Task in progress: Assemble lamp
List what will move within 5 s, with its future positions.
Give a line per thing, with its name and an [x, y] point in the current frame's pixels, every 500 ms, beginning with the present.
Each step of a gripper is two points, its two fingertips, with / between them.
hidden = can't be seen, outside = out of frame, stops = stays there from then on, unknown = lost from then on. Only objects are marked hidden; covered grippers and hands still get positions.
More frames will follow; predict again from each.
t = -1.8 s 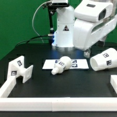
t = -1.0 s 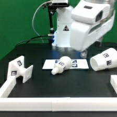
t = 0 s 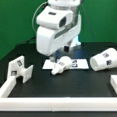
gripper: [55, 60]/[66, 51] [41, 63]/[52, 56] [38, 63]/[50, 56] [31, 65]/[43, 59] [34, 71]/[44, 63] [36, 74]/[45, 65] [33, 74]/[41, 65] [31, 74]/[39, 65] [23, 76]/[32, 66] [23, 77]/[32, 67] [22, 78]/[31, 69]

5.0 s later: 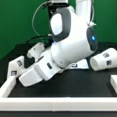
white lamp base: [19, 69] [19, 69] [19, 67] [32, 61] [44, 55] [53, 54] [66, 59] [69, 64] [66, 69] [79, 71] [89, 75]
gripper: [22, 78]/[31, 69] [23, 77]/[30, 70] [23, 75]/[30, 68] [29, 63]/[35, 57] [50, 55]/[59, 50] [50, 55]/[61, 51] [63, 55]/[78, 51] [59, 59]/[76, 57] [58, 59]/[76, 61] [75, 62]/[93, 63] [68, 65]/[86, 64]

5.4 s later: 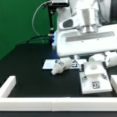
white lamp base: [95, 78] [102, 81] [105, 86] [105, 90] stops
gripper: [85, 70]/[103, 68] [90, 72]/[108, 71] [96, 80]/[114, 79] [98, 82]/[116, 81] [95, 83]/outside [95, 83]/outside [89, 73]/[114, 72] [84, 67]/[107, 66] [77, 62]/[93, 63] [74, 56]/[81, 59] [83, 58]/[84, 55]

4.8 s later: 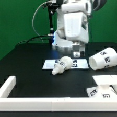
gripper: [77, 57]/[81, 58] [88, 58]/[86, 55] [79, 62]/[79, 55] [79, 63]/[80, 55] [74, 64]/[72, 56] [72, 65]/[70, 57] [71, 63]/[65, 54] [72, 62]/[63, 53] [70, 60]/[57, 53] [69, 63]/[57, 55] [70, 64]/[58, 57]

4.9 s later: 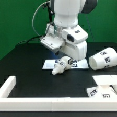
white lamp bulb: [63, 65] [63, 65] [62, 65] [60, 64] [55, 61] [58, 59] [60, 58] [62, 59] [65, 61] [66, 63] [67, 65]
gripper: [69, 63]/[57, 56] [70, 67]/[59, 59] [70, 68]/[60, 61] [69, 68]/[60, 61] [62, 67]/[61, 57] [60, 67]/[62, 57] [57, 67]/[68, 59] [57, 66]/[70, 60] [59, 66]/[72, 66] [59, 67]/[72, 68] [60, 70]/[74, 70]

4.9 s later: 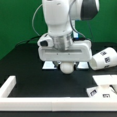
white lamp bulb: [67, 65] [67, 66] [68, 65] [70, 64] [72, 64] [74, 64] [72, 64] [71, 64] [70, 64] [70, 64] [73, 54]
gripper: [60, 69]/[74, 69] [59, 71]/[74, 71] [58, 71]/[75, 71] [61, 67]/[78, 67] [65, 64]/[82, 64] [67, 67]/[83, 66] [65, 67]/[82, 66] [63, 67]/[80, 66] [61, 67]/[78, 67] [63, 67]/[76, 67] [67, 58]/[81, 56]

